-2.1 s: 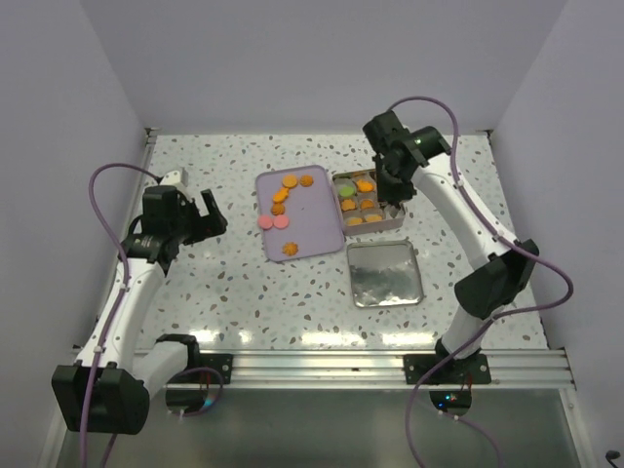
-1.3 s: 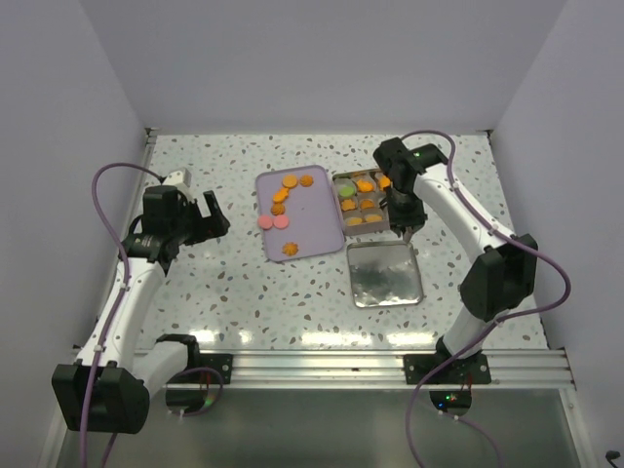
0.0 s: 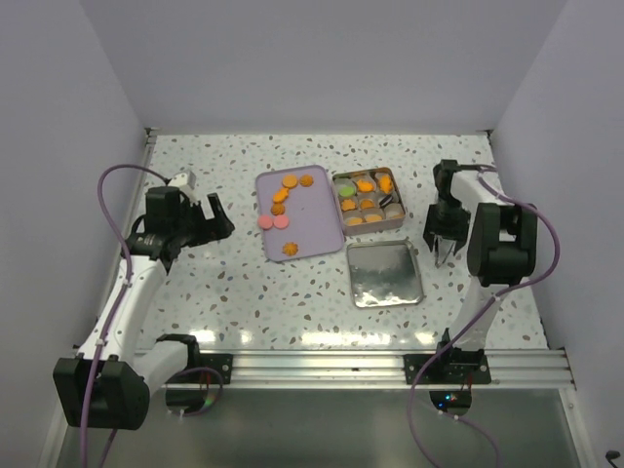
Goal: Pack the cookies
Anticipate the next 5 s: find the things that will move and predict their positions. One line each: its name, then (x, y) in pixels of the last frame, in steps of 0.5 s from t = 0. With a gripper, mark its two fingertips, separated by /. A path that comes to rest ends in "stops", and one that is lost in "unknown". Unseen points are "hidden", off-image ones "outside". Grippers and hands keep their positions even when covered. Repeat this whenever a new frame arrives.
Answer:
pink tin lid with bunny picture and silver underside: (384, 274) (384, 274) (386, 274) (395, 275) (396, 285) (360, 282) (324, 204) (272, 170) (298, 165) (296, 161) (304, 163)
robot's left gripper: (201, 234)/(232, 226) (240, 246)/(270, 245) (312, 263)/(342, 270) (352, 279)/(371, 282) (356, 282)/(369, 282) (339, 286)/(339, 286) (285, 207)/(285, 207) (228, 182)/(228, 182) (251, 171)/(251, 171) (245, 164)/(245, 164) (251, 161)/(251, 161)
robot's right gripper: (433, 250)/(453, 254) (429, 252)/(461, 258) (402, 221)/(437, 231) (402, 215)/(435, 229) (395, 219)/(426, 231) (399, 196)/(432, 211) (362, 173)/(384, 201) (345, 138)/(349, 177) (337, 121)/(337, 161) (333, 140)/(340, 178) (314, 159)/(324, 196)

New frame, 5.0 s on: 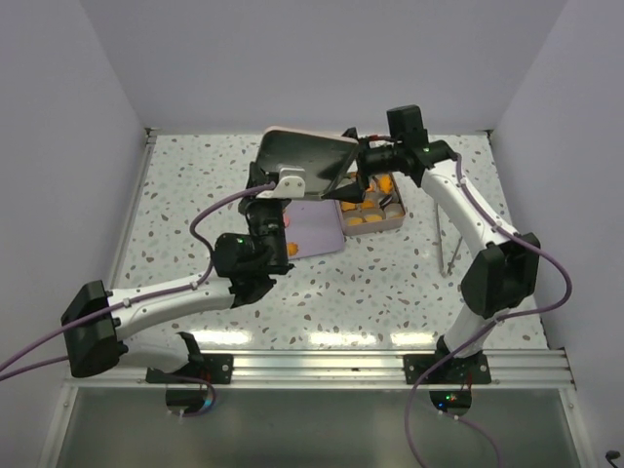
pink tin lid with bunny picture and silver underside: (305, 163) (308, 169) (341, 171) (371, 176) (373, 186) (373, 191) stops
robot's left gripper: (253, 161)/(253, 161) (250, 168)/(256, 168) (237, 178)/(283, 187) (256, 168)/(293, 177) (314, 194)/(333, 192) (322, 190)/(342, 186) (322, 194)/(342, 190) (324, 196)/(344, 192) (324, 196)/(343, 193) (324, 198)/(344, 195) (322, 204)/(342, 200)
robot's right gripper: (313, 160)/(322, 195) (320, 166)/(321, 169) (357, 146)/(357, 149) (387, 159)/(387, 161) (384, 176)/(385, 177) (382, 174)/(383, 176) (389, 173)/(397, 182) (393, 191)/(402, 200) (395, 194)/(404, 202) (393, 189)/(406, 199) (398, 186)/(412, 195)

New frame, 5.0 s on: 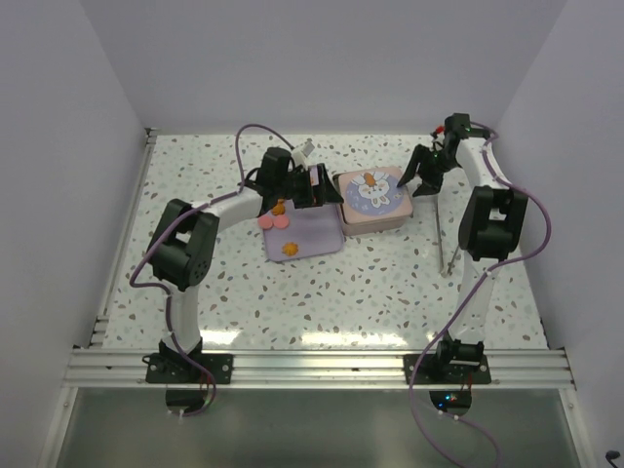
robot's left gripper: (322, 203)/(342, 200) (320, 207)/(341, 204) (320, 208)/(341, 205) (323, 206)/(344, 203) (326, 204)/(347, 200) (328, 203)/(349, 199) (334, 202)/(349, 200) (337, 199)/(340, 198) (324, 203)/(329, 202) (286, 192)/(310, 187) (205, 191)/(239, 182)
robot's right gripper: (399, 186)/(412, 195) (401, 195)/(408, 200) (399, 189)/(406, 194) (390, 182)/(397, 187) (384, 178)/(389, 182) (366, 179)/(372, 184) (350, 183)/(355, 187) (343, 188)/(348, 192) (342, 188)/(348, 192) (343, 178)/(355, 187) (357, 167)/(381, 171)

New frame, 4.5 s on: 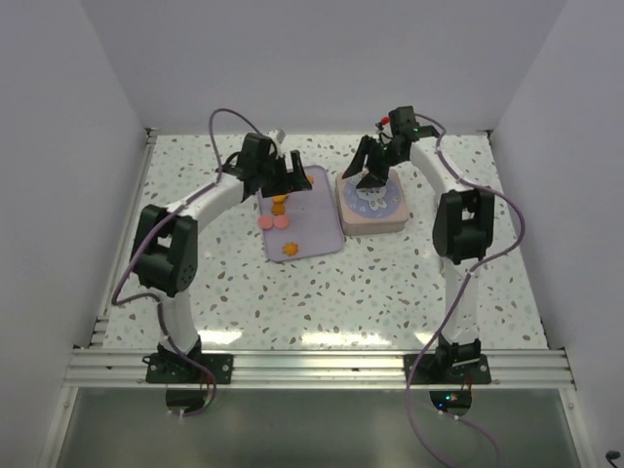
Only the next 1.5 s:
robot's left gripper: (286, 192)/(310, 187) (205, 191)/(239, 182) (164, 253)/(194, 236) (175, 229)/(207, 223)
robot's right gripper: (343, 178)/(355, 187) (357, 167)/(382, 171) (372, 202)/(399, 205) (382, 205)/(411, 207)

